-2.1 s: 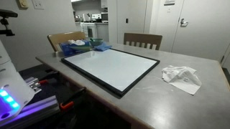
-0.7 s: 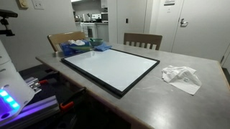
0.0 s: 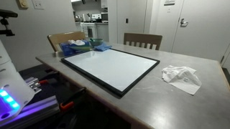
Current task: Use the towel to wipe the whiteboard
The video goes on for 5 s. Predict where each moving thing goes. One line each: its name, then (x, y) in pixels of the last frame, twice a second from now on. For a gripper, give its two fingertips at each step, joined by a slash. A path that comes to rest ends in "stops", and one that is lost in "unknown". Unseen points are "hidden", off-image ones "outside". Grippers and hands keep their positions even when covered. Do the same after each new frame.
gripper: (97, 0)/(85, 3) (103, 6)/(92, 8) (107, 14)/(96, 14) (108, 21)/(98, 20) (107, 23)/(98, 22) (106, 36)/(97, 34) (108, 40)/(100, 38) (105, 42)/(97, 40) (105, 46)/(98, 44) (107, 45)/(100, 44) (107, 47)/(100, 46)

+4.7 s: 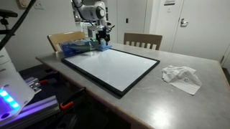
gripper: (107, 45)/(100, 44) (106, 49)/(101, 48) (105, 48)/(103, 48) (103, 48)/(102, 48) (101, 49)/(100, 48) (101, 49)/(100, 48) (101, 49)/(100, 49) (102, 49)/(100, 49) (103, 49)/(102, 49) (104, 50)/(103, 50) (106, 51)/(105, 51)

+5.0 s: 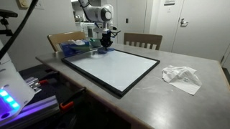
blue towel: (106, 50) (106, 50) (106, 50) (108, 51) (109, 51) (111, 52) (112, 52) (115, 53) (119, 54) (121, 55) (123, 55)
gripper: (106, 51)/(105, 51) (106, 51)/(105, 51) (106, 51)/(105, 51) (109, 51)/(107, 51) (110, 52)/(108, 51) (112, 52)/(111, 52) (113, 53)/(112, 53) (115, 54)/(114, 54) (120, 55)/(118, 55) (122, 56)/(121, 56) (123, 56)/(121, 56)

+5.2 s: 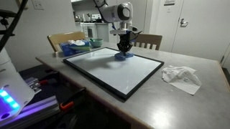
blue towel: (124, 56) (130, 58) (135, 59) (138, 60) (140, 60) (144, 61) (149, 62) (151, 63) (152, 64) (150, 66) (148, 67)
gripper: (125, 57)/(124, 57) (131, 59)/(130, 59) (137, 61)/(135, 60) (139, 61)/(137, 61) (141, 61)/(139, 61) (145, 63)/(143, 62) (150, 64)/(148, 63) (152, 64)/(149, 64) (154, 66)/(152, 66) (149, 69)/(147, 68) (149, 69)/(147, 69)

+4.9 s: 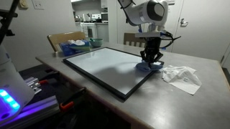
blue towel: (148, 67) (148, 68) (148, 68) (146, 69) (145, 71) (144, 72) (141, 70) (136, 67) (134, 66) (129, 63) (120, 61)
gripper: (149, 69)/(147, 69) (149, 70)/(146, 69) (149, 69)/(147, 69) (149, 69)/(147, 69) (147, 72)/(144, 71) (145, 73)/(142, 72) (142, 72)/(140, 71) (137, 69)/(134, 68) (134, 67)/(132, 67) (131, 65)/(129, 65) (119, 61)/(118, 61)

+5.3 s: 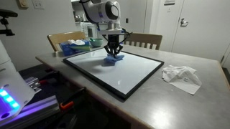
blue towel: (114, 59) (111, 58) (107, 56) (102, 54) (97, 53) (95, 51) (93, 51) (92, 51) (93, 51) (91, 51) (87, 51)
gripper: (114, 60)/(112, 60) (111, 58)/(109, 58) (110, 57)/(108, 57) (102, 54)/(100, 54) (98, 55)/(97, 54) (96, 51)/(94, 51) (93, 51)/(92, 51) (94, 53)/(92, 52) (94, 53)/(92, 52) (92, 52)/(90, 52) (88, 53)/(86, 53)

